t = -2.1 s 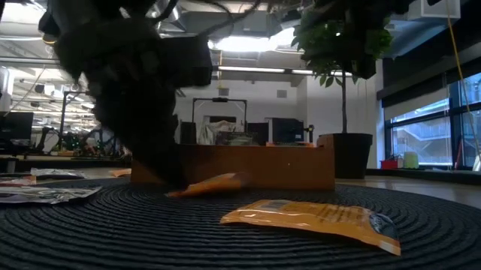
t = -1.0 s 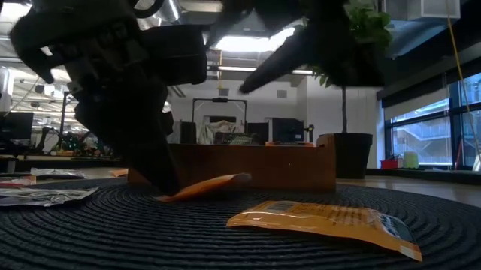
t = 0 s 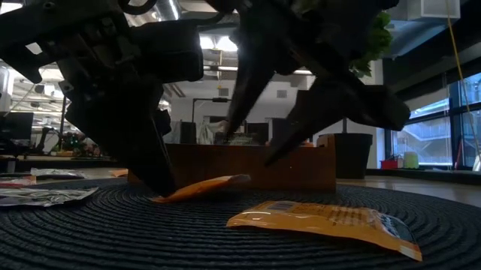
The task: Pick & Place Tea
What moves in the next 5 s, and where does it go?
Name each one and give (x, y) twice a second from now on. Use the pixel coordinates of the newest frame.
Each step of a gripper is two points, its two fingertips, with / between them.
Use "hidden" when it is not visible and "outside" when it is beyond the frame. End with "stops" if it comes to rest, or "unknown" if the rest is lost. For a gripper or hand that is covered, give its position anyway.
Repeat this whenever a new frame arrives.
white and orange Tazo tea packet: (202, 187) (204, 188) (205, 189) (204, 188) (199, 183) (227, 148) (248, 32) (236, 3) (219, 2) (211, 3) (208, 7)
robot's left gripper: (172, 195)/(170, 193) (175, 193)/(173, 191) (175, 193)/(173, 191) (176, 192)/(174, 190) (179, 190)/(178, 189) (182, 114)/(179, 105) outside (207, 3)/outside (205, 5)/outside outside outside
robot's right gripper: (227, 147)/(263, 168) (264, 166)/(303, 186) (221, 168)/(254, 192) (205, 167)/(238, 191) (217, 176)/(224, 181) (242, 150)/(242, 150) (272, 13)/(272, 13) (256, 14)/(256, 15) (239, 11)/(239, 12) (226, 10)/(227, 12) (226, 11)/(227, 13)

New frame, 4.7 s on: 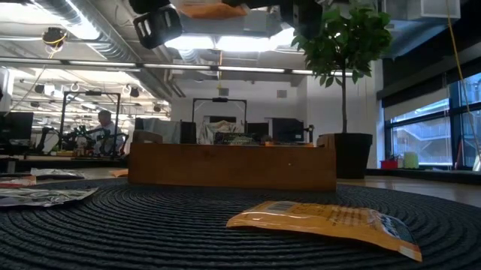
white and orange Tazo tea packet: (210, 3) (207, 10) (194, 74) (191, 101) (184, 125) (184, 143) (185, 144) stops
robot's left gripper: outside outside (180, 70)/(180, 70) (180, 87)/(180, 87) (174, 122)/(174, 122) (178, 134)/(177, 134) (176, 134)/(175, 133) (175, 127)/(173, 123) (190, 80)/(188, 74) outside (247, 0)/outside
robot's right gripper: (226, 11)/(227, 12) (226, 18)/(229, 26) (280, 20)/(282, 31) (282, 32)/(287, 36) (277, 43)/(284, 46) (278, 43)/(285, 46) (278, 43)/(285, 47) (278, 43)/(285, 46) (278, 43)/(285, 48) (277, 39)/(285, 48) (287, 16)/(296, 33)

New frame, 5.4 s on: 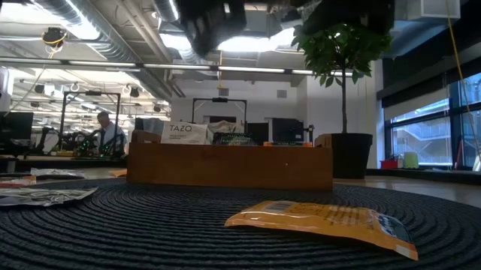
orange peach tea packet: (322, 221) (322, 221) (316, 222) (346, 227) (339, 227) (334, 225) (338, 223) (351, 223) (364, 223) (369, 209) (368, 186)
wooden tea box: (230, 165) (230, 165) (230, 165) (230, 165) (230, 165) (230, 165) (237, 165) (253, 166) (269, 166) (270, 167) (262, 167)
robot's left gripper: outside (295, 177)/(306, 165) (276, 209)/(286, 206) (285, 229)/(295, 228) (291, 152)/(299, 141) (256, 212)/(262, 213) (255, 224)/(260, 227) (248, 245)/(254, 249) (252, 247)/(258, 251) (257, 245)/(264, 249) (254, 249)/(264, 251)
robot's right gripper: (296, 11)/(305, 37) (315, 97)/(328, 120) (343, 156)/(356, 172) (362, 163)/(373, 178) (351, 163)/(364, 177) (353, 163)/(366, 177) (406, 156)/(403, 173) (430, 196)/(460, 220) (415, 229)/outside (379, 210)/(421, 265) (355, 193)/(389, 239)

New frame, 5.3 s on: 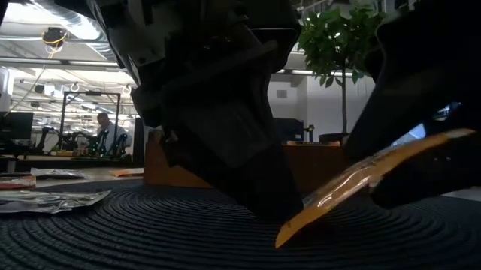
orange peach tea packet: (367, 172) (376, 161) (382, 154) hidden hidden hidden hidden hidden hidden hidden hidden
robot's left gripper: (254, 250)/(264, 251) (276, 211)/(285, 209) (309, 28)/(313, 13) outside outside outside outside outside outside outside outside
robot's right gripper: (344, 167)/(371, 206) (376, 192)/(378, 195) (381, 88)/(381, 90) outside outside outside outside outside outside outside outside

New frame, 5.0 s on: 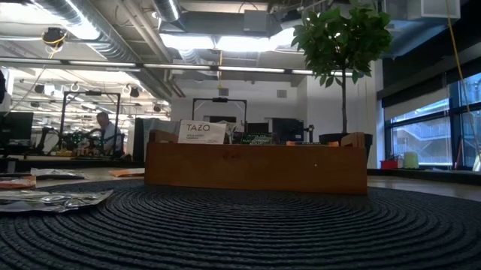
orange peach tea packet: hidden hidden hidden hidden hidden hidden hidden hidden hidden (317, 119) (318, 137)
robot's right gripper: outside outside outside outside outside outside outside outside (326, 80)/(326, 80) (322, 110)/(322, 111) (323, 124)/(323, 124)

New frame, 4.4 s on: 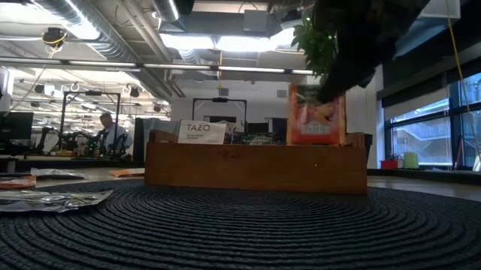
orange peach tea packet: (316, 116) (318, 135) (317, 144) (316, 152) (315, 158) (316, 159) (317, 162) (317, 162) (317, 162) (313, 162) (310, 163)
robot's left gripper: outside outside outside outside outside outside outside (69, 41)/(43, 7) (52, 39)/(25, 5) (50, 76)/(23, 49) (67, 85)/(47, 62)
robot's right gripper: (320, 104)/(320, 104) (322, 122)/(322, 123) (323, 124)/(323, 124) (322, 146)/(322, 146) (320, 148)/(319, 150) (337, 133)/(335, 134) (284, 69)/(285, 76) (224, 27)/(228, 43) (287, 121)/(290, 135) (330, 170)/(333, 171) (321, 164)/(326, 166)

